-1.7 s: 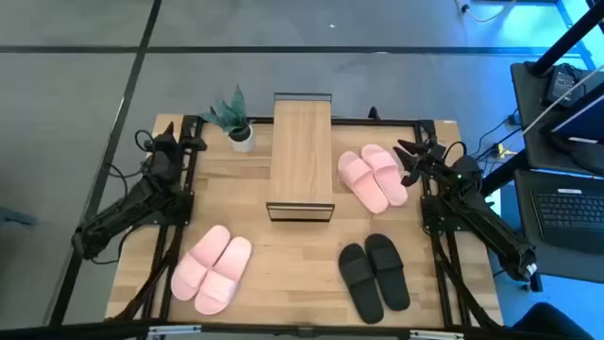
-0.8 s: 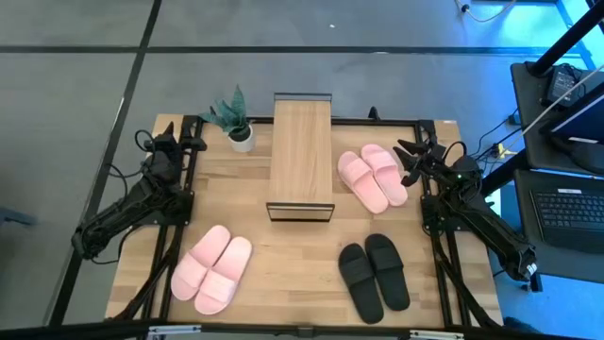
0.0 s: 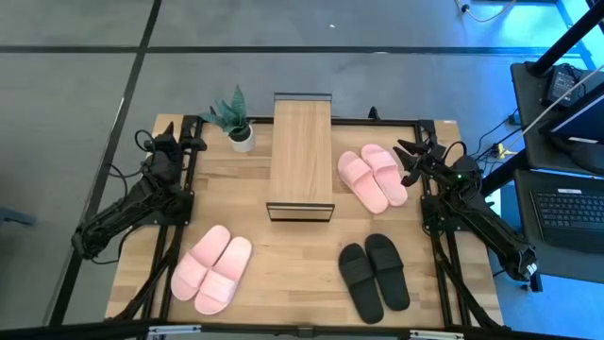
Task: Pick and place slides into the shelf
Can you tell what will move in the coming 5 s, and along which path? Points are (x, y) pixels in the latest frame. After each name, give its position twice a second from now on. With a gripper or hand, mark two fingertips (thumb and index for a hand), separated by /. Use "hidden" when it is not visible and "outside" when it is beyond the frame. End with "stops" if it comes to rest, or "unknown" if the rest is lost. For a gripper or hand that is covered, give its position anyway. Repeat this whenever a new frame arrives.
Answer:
robot's right gripper: (394, 147)/(398, 141) (394, 147)/(398, 141) (394, 147)/(398, 141) (394, 147)/(398, 141) (394, 147)/(398, 141) (394, 147)/(398, 141) (391, 156)/(392, 150) (392, 157)/(393, 150) (391, 159)/(394, 147) (394, 155)/(399, 138) (380, 145)/(384, 127)

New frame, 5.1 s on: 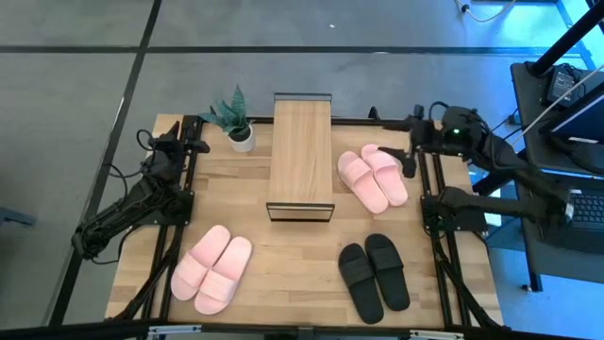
black slide sandal: (388, 272) (388, 272) (388, 272) (388, 272) (390, 276) (391, 278) (391, 278) (389, 275) (393, 271) (379, 237) (375, 168)
robot's right gripper: (377, 149)/(381, 130) (372, 195)/(373, 177) (381, 246)/(385, 229) (390, 260)/(391, 242) (388, 273)/(389, 255) (391, 281)/(390, 262) (388, 279)/(387, 260) (387, 268)/(387, 256) (390, 254)/(390, 253) (378, 216)/(378, 216) (375, 149)/(375, 149)

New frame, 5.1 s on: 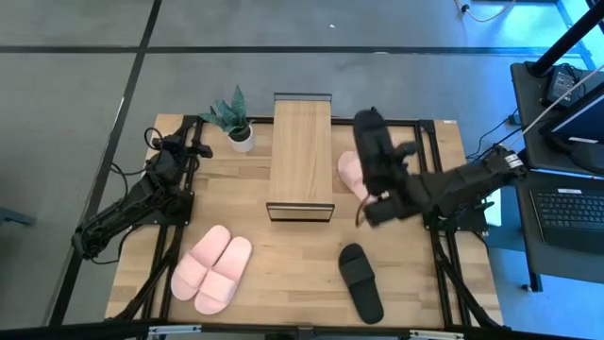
black slide sandal: (375, 153) (348, 123) (328, 101) (319, 89) (311, 89) (304, 92) (301, 97) (305, 102) stops
human hand: outside outside outside (390, 298)/(379, 295) (373, 287)/(362, 288) (352, 274)/(341, 279) (338, 264)/(327, 273) stops
robot's right gripper: (379, 136)/(379, 136) (364, 108)/(364, 107) (324, 83)/(324, 83) (317, 73)/(317, 73) (308, 81)/(308, 81) (302, 82)/(302, 82) (294, 90)/(294, 90) (297, 95)/(297, 95) (299, 95)/(298, 94) stops

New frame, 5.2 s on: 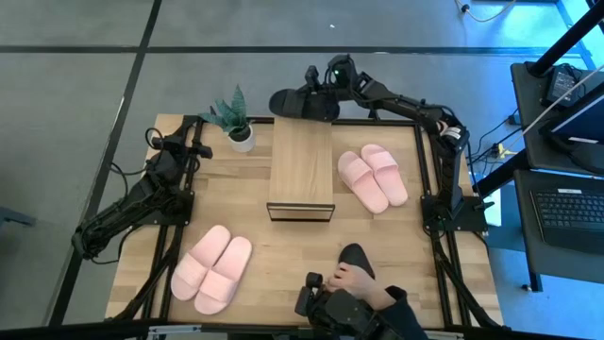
human hand: (340, 266)/(331, 275) (338, 270)/(329, 279) (338, 277)/(329, 282) (342, 273)/(333, 280) (343, 274)/(334, 281) (351, 276)/(341, 283) (361, 288)/(350, 292) (371, 304)/(359, 306) (379, 317)/(366, 317) (379, 311)/(365, 311) (379, 308)/(365, 308)
robot's right gripper: (299, 101)/(296, 94) (298, 105)/(294, 99) (297, 109)/(294, 102) (299, 104)/(296, 97) (302, 104)/(298, 97) (304, 104)/(301, 97) (317, 107)/(313, 99) (325, 137)/(321, 130) (325, 133)/(322, 125) (324, 126)/(321, 118) (323, 121)/(321, 113)

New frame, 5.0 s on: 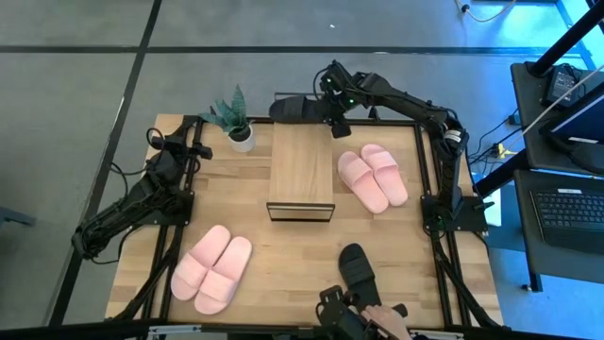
robot's right gripper: (323, 121)/(321, 113) (327, 125)/(326, 117) (334, 136)/(333, 126) (343, 156)/(344, 147) (345, 169)/(345, 159) (353, 212)/(353, 203) (353, 241)/(353, 221) (357, 269)/(355, 248) (367, 281)/(363, 264) (363, 271)/(361, 255) (361, 263)/(361, 260)

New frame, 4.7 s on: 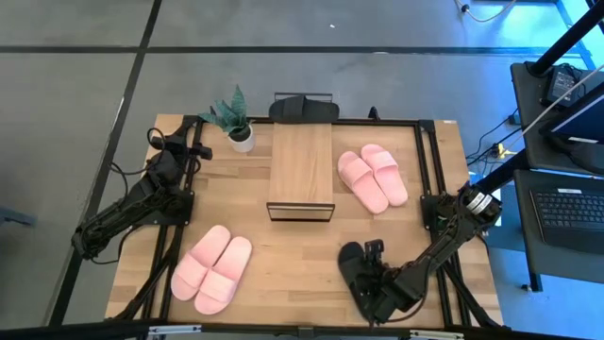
black slide sandal: (361, 281) (365, 277) (365, 251) (357, 189) (337, 135) (325, 115) (320, 120) (319, 127) (318, 132) (317, 130) (313, 126)
human hand: outside outside outside outside outside (398, 335)/(385, 331) (393, 335)/(379, 333) (387, 336)/(374, 335) (381, 336)/(368, 337) (381, 336)/(368, 337) (365, 320)/(353, 326)
robot's right gripper: (362, 269)/(361, 256) (361, 260)/(361, 259) (361, 236)/(361, 235) (360, 162)/(360, 162) (327, 114)/(327, 113) (317, 101)/(317, 101) (313, 106)/(313, 105) (311, 115)/(311, 115) (310, 120)/(310, 120) stops

